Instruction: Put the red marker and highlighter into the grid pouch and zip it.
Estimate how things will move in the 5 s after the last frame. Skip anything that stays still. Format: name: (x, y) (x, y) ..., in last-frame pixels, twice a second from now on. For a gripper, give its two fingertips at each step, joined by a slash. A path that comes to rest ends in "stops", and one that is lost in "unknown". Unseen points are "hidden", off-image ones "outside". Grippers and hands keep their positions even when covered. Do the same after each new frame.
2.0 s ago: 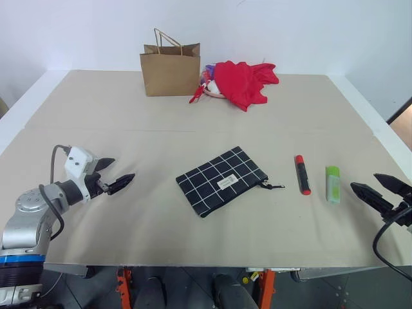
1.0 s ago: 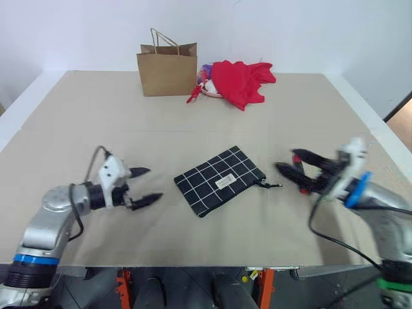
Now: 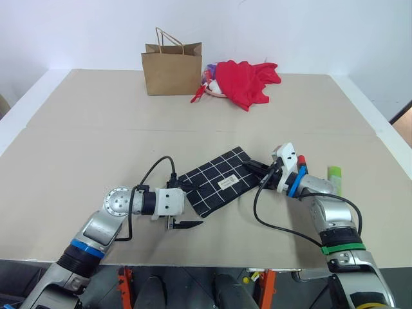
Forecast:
black grid zipper pouch: (222, 182) (222, 180) (217, 173) (218, 178) (219, 182) (223, 184) (229, 186) (231, 185) (233, 184) (238, 183) (237, 183)
left gripper: (204, 189)/(203, 222) (212, 194)/(212, 215) (205, 194)/(205, 196) (201, 193)/(201, 196) (197, 192)/(197, 196) (200, 190)/(200, 194) (207, 187)/(207, 192) (208, 189)/(207, 193) (208, 192)/(207, 196) (209, 185)/(208, 188) (207, 183)/(206, 187)
right gripper: (243, 162)/(242, 164) (241, 162)/(240, 164) (242, 153)/(235, 160) (248, 164)/(243, 172) (255, 175)/(250, 184) (230, 187)/(228, 191) (191, 196)/(189, 200) (234, 185)/(224, 189) (290, 169)/(270, 175) (315, 177)/(294, 177) (308, 180)/(295, 180)

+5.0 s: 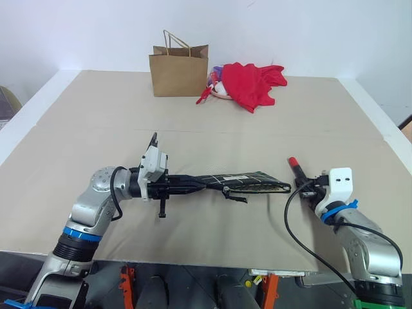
black grid zipper pouch: (237, 183) (235, 186) (237, 187) (238, 189) stops
red and black marker: (301, 176) (281, 171) (274, 182) (267, 194) (268, 200) (258, 195) (257, 195) (256, 195) hidden hidden (259, 195)
green highlighter: hidden hidden hidden hidden (343, 189) (343, 188) (339, 185) (315, 168) (284, 196) (279, 206) (281, 210)
left gripper: (207, 183)/(206, 187) (204, 189)/(203, 193) (208, 191)/(207, 195) (211, 193)/(210, 197) stops
right gripper: (308, 180)/(295, 180) (294, 173)/(288, 182) (283, 182)/(278, 192) (272, 191)/(267, 202) (267, 192)/(266, 221) (327, 180)/(318, 196) (347, 188)/(329, 188) (323, 170)/(309, 176) (290, 192)/(287, 207) (285, 201)/(284, 218) (286, 204)/(286, 221)

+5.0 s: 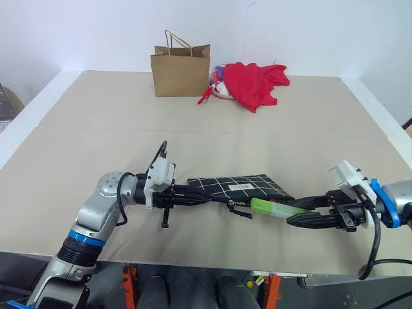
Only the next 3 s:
green highlighter: (281, 210) (278, 209) (265, 200) (252, 193) (248, 191) hidden hidden
right gripper: (286, 204)/(286, 221) (284, 202)/(283, 218) (267, 193)/(266, 209) (270, 194)/(277, 225) (259, 188)/(267, 222) (257, 188)/(262, 208) (256, 189)/(258, 194)

